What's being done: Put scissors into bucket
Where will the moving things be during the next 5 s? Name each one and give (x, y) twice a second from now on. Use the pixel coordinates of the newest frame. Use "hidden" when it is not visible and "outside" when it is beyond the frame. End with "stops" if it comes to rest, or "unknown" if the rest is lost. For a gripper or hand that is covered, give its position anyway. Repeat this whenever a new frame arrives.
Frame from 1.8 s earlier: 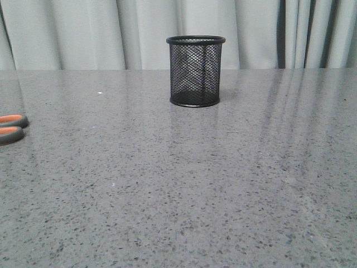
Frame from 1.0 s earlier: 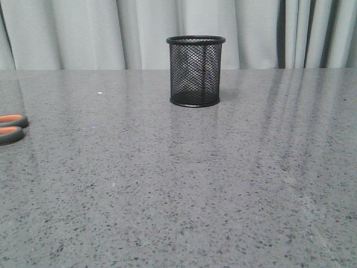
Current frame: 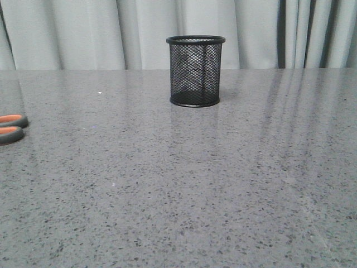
grey and orange scissors: (10, 129) (10, 129) (10, 129) (10, 129) (10, 129) (10, 129) (10, 129) (10, 129) (10, 129) (13, 127) (8, 49)

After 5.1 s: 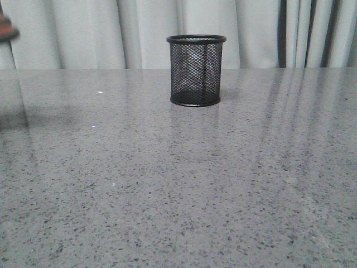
grey and orange scissors: (6, 30) hidden hidden hidden hidden hidden hidden hidden (218, 10) (217, 21) (215, 33)

